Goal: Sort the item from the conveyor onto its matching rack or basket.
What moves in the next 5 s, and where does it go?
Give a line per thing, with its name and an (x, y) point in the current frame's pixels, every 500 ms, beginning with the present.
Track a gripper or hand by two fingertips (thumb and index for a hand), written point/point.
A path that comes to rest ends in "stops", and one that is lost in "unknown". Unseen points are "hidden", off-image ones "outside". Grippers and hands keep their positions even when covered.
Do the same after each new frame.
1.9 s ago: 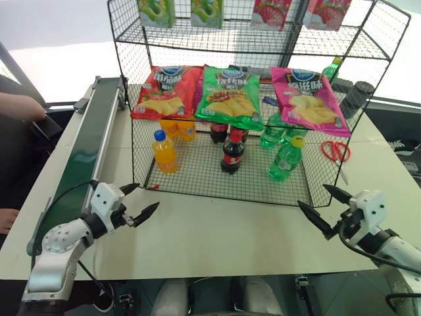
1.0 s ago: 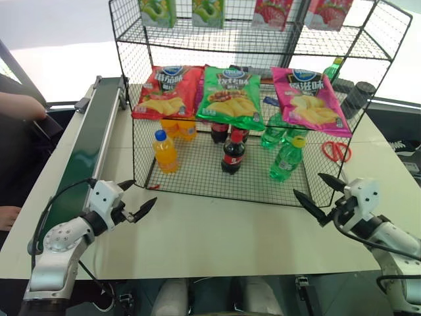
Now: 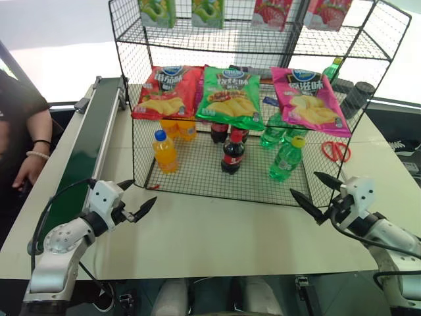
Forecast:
green soda bottle with yellow cap: (287, 159) (287, 159) (285, 158) (235, 152) (126, 97) (85, 65) (98, 68) (92, 79) (88, 90) (81, 103) (75, 117)
left gripper: (135, 180)/(157, 196) (136, 178)/(159, 194) (136, 178)/(159, 194) (138, 174)/(159, 192) (138, 174)/(160, 192) (138, 174)/(160, 191) (137, 172)/(159, 188) (110, 164)/(135, 173) (72, 172)/(104, 172) (59, 176)/(92, 172) (60, 171)/(95, 169)
right gripper: (314, 172)/(289, 188) (310, 170)/(286, 186) (310, 169)/(285, 186) (309, 168)/(285, 184) (308, 167)/(285, 184) (307, 167)/(283, 184) (303, 165)/(280, 183) (289, 162)/(268, 183) (260, 166)/(243, 189) (230, 186)/(215, 213) (222, 192)/(209, 222)
hand on the left: (14, 187)/(22, 191) outside outside outside outside (32, 186)/(40, 191) (22, 188)/(36, 192) outside outside outside outside
hand on the right: outside (264, 141)/(274, 147) (297, 139)/(309, 134) (247, 117)/(259, 112) (124, 72)/(134, 66) (66, 47)/(75, 38) (38, 57)/(54, 42) outside (11, 203)/(19, 211) stops

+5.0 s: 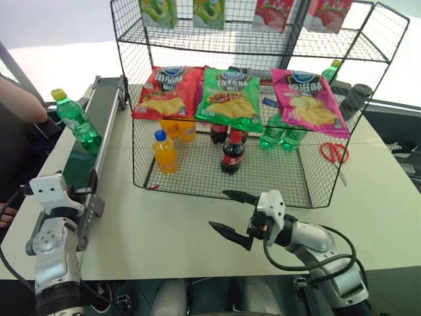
green soda bottle with yellow cap: (75, 117) (68, 136) (59, 155) (107, 160) (156, 165) (202, 170) (218, 176) (220, 178) (248, 170) (284, 161) (288, 158)
left gripper: (60, 171)/(95, 169) (55, 174)/(91, 171) (55, 174)/(87, 169) (102, 173)/(132, 175) (149, 171)/(176, 180) (194, 170)/(217, 187) (213, 172)/(231, 197) (214, 169)/(231, 203) (213, 170)/(228, 202) (211, 172)/(226, 201) (211, 172)/(226, 199)
right gripper: (222, 192)/(209, 222) (220, 192)/(207, 223) (219, 191)/(206, 222) (218, 182)/(204, 213) (217, 174)/(203, 204) (217, 167)/(203, 194) (220, 166)/(204, 193) (219, 169)/(205, 191) (252, 165)/(234, 178) (294, 160)/(270, 161) (303, 159)/(276, 161)

